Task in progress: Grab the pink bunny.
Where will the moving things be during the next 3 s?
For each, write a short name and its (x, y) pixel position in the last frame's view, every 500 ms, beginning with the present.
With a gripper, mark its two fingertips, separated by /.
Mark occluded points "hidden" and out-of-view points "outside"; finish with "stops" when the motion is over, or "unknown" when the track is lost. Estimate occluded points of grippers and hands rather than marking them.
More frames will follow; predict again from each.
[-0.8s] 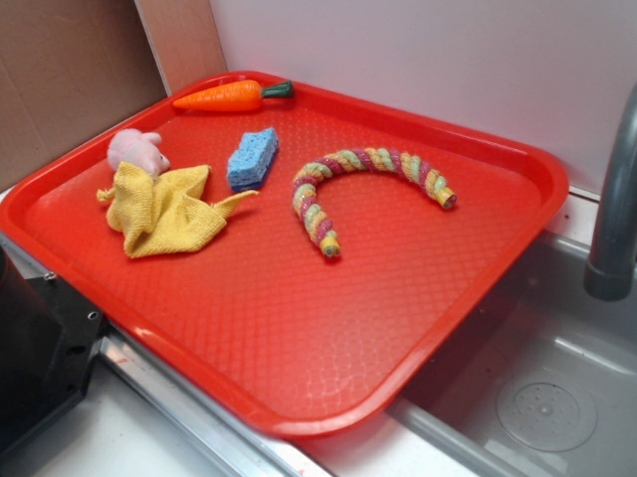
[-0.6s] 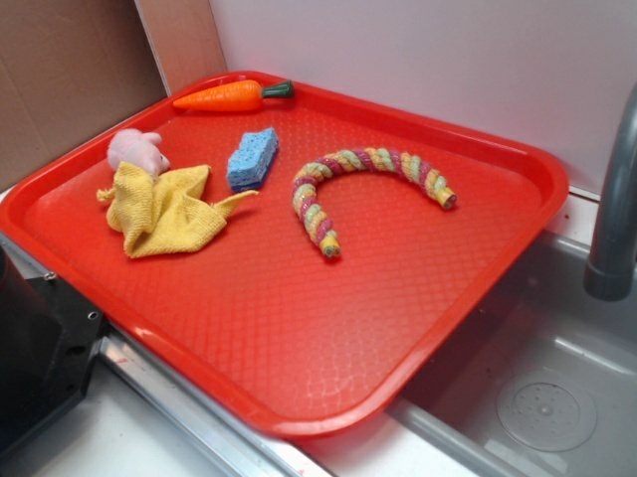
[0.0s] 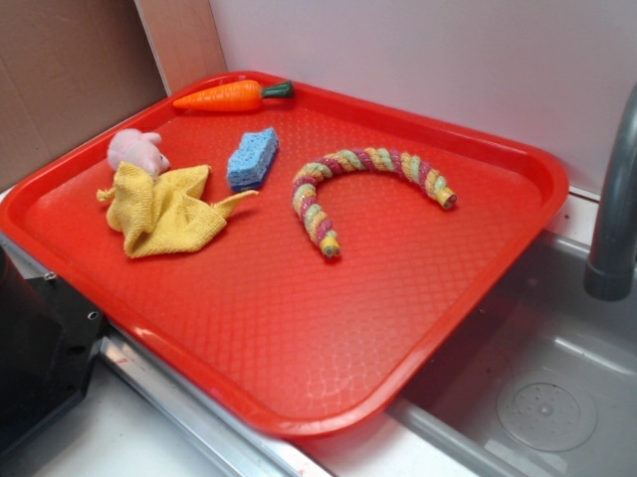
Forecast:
pink plush bunny: (136, 155) (136, 155) (136, 155) (138, 153) (141, 150) (144, 147) (146, 145)
robot's right gripper: outside (53, 42)/(143, 16) (73, 102)/(147, 65) (89, 147)/(154, 115) (117, 184)/(176, 156) (127, 180)/(169, 159) (155, 125)/(203, 114)

